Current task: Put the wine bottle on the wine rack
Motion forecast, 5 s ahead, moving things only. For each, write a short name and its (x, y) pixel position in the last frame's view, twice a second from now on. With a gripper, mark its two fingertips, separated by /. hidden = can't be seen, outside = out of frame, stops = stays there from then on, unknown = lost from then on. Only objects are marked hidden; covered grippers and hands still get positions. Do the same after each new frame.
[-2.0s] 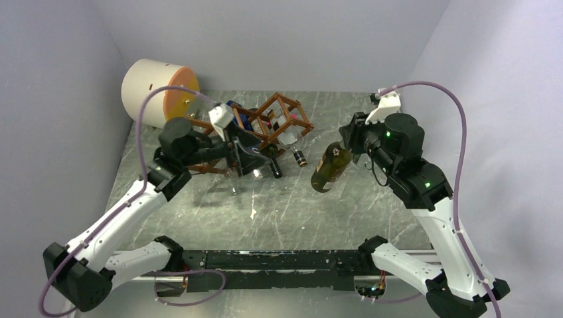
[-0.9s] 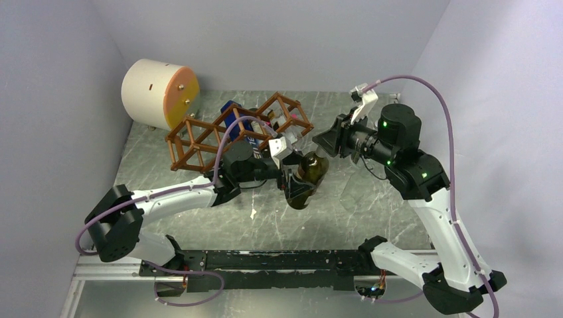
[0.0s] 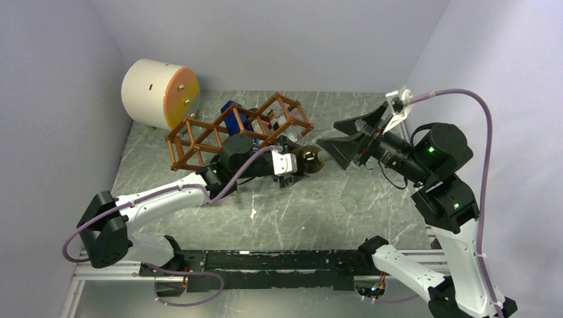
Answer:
dark green wine bottle: (304, 162) (294, 141) (284, 120) (281, 117) (281, 117) (283, 115) (306, 100) (313, 91) (283, 117) (229, 172) (217, 197)
robot's left gripper: (307, 150)/(310, 175) (300, 110)/(300, 132) (297, 106)/(292, 123) (297, 107)/(291, 122) (297, 108)/(291, 122) (298, 105)/(291, 121) (296, 97)/(294, 115) (262, 56)/(285, 83) (208, 62)/(244, 75) (176, 81)/(206, 80) (171, 125)/(193, 119)
robot's right gripper: (318, 137)/(334, 122) (325, 130)/(345, 120) (316, 151)/(333, 141) (304, 155)/(317, 147) (298, 154)/(310, 147) (301, 153)/(306, 149) (313, 141)/(320, 139) (316, 132)/(324, 130) (292, 156)/(298, 153) (251, 210)/(256, 204) (244, 222)/(249, 215)

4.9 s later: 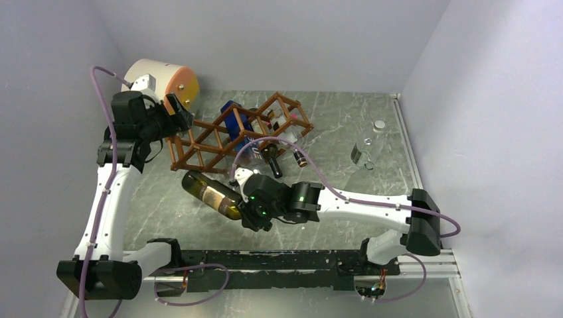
dark green wine bottle: (217, 198) (218, 189) (214, 182) (208, 177) (203, 169) (199, 159) (197, 151) (196, 147) stops
robot's left gripper: (170, 123)/(192, 116) (177, 133)/(197, 127) (182, 143)/(197, 137) (180, 146)/(196, 140) (174, 141)/(193, 136) (163, 133)/(185, 128) stops
robot's right gripper: (244, 222)/(250, 216) (243, 215)/(249, 210) (231, 209)/(238, 205) (216, 204)/(223, 201) (206, 195)/(213, 194) (200, 186)/(207, 186) (197, 174)/(206, 174) (197, 164)/(210, 164) (196, 165)/(212, 163) (197, 176)/(211, 173) (204, 175)/(210, 174)

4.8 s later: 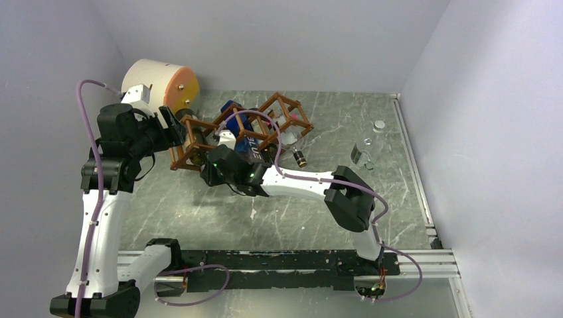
dark green wine bottle: (195, 145) (197, 149) (198, 153) stops
tall clear glass bottle: (357, 185) (357, 185) (357, 185) (357, 185) (357, 185) (357, 185) (357, 185) (357, 185) (352, 180) (340, 174) (321, 178)
robot's left gripper: (165, 133)/(187, 129) (165, 133)/(187, 129) (165, 134)/(187, 129) (166, 134)/(188, 129) (175, 132)/(196, 130) (194, 129)/(213, 136) (198, 125)/(219, 135) (203, 122)/(222, 133) (208, 119)/(225, 130) (235, 127)/(247, 143) (281, 156)/(287, 178)
robot's right gripper: (203, 175)/(209, 174) (203, 178)/(209, 178) (204, 183)/(211, 182) (201, 182)/(218, 179) (246, 139)/(264, 137) (333, 114)/(356, 120) (363, 145)/(386, 155) (365, 161)/(378, 168) (363, 160)/(371, 163) (350, 144)/(359, 146) (324, 155)/(332, 153)

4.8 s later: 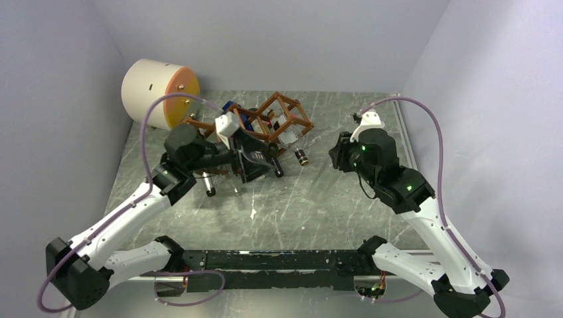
tall clear glass bottle: (327, 175) (309, 184) (298, 181) (291, 178) (287, 168) (294, 154) (291, 139) (294, 132) (301, 128) (309, 124) (297, 115)
robot's left gripper: (268, 146)/(275, 167) (291, 173)/(298, 195) (294, 176)/(299, 196) (296, 178)/(298, 199) (293, 167)/(295, 185) (294, 135)/(293, 151) (296, 128)/(292, 140) (296, 128)/(292, 141) (295, 122)/(291, 142) (281, 116)/(286, 145) (239, 111)/(264, 128)
robot's right gripper: (332, 151)/(340, 150) (312, 158)/(319, 155) (303, 156)/(309, 153) (303, 156)/(308, 153) (308, 150)/(324, 141) (306, 144)/(326, 134) (297, 156)/(315, 146) (294, 156)/(308, 149) (296, 155)/(311, 148) (308, 144)/(325, 140) (296, 134)/(313, 131)

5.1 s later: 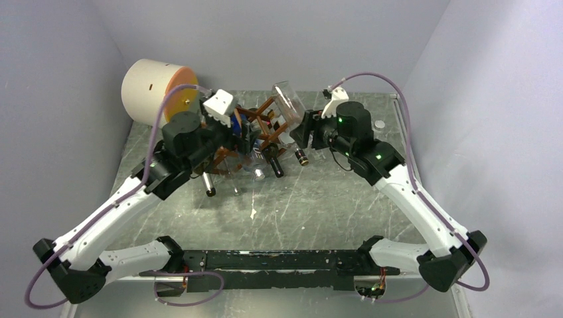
tall clear glass bottle: (295, 113) (268, 120) (262, 120) (263, 121) stops
clear labelled bottle with white cap: (368, 148) (368, 148) (368, 148) (368, 148) (368, 148) (368, 148) (368, 148) (368, 148) (362, 147) (353, 147) (346, 150)
robot's left gripper: (234, 114)/(260, 129) (207, 130)/(235, 141) (207, 133)/(235, 143) (208, 133)/(236, 143) (211, 134)/(238, 144) (212, 134)/(239, 144) (217, 132)/(243, 145) (222, 133)/(247, 147) stops
robot's right gripper: (292, 132)/(308, 129) (264, 136)/(280, 133) (260, 131)/(276, 128) (260, 133)/(276, 129) (258, 131)/(278, 126) (271, 118)/(294, 115) (345, 105)/(370, 110) (376, 128)/(393, 135) (371, 131)/(379, 133) (352, 127)/(360, 129) (350, 141)/(359, 143)

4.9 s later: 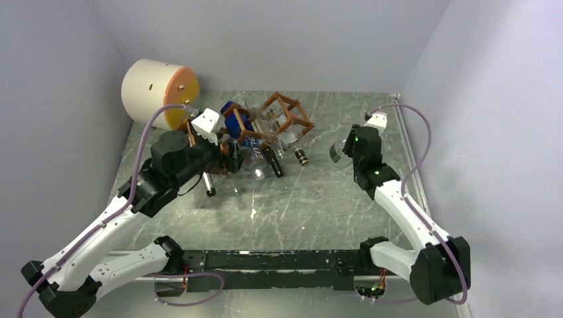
robot's right gripper: (349, 139)/(358, 141) (351, 151)/(359, 154) (346, 158)/(354, 160) (342, 170)/(350, 172) (340, 179)/(348, 181) (333, 186)/(341, 187) (331, 188)/(338, 189) (330, 192)/(337, 192) (326, 182)/(339, 183) (328, 175)/(335, 176) (331, 173)/(339, 174)

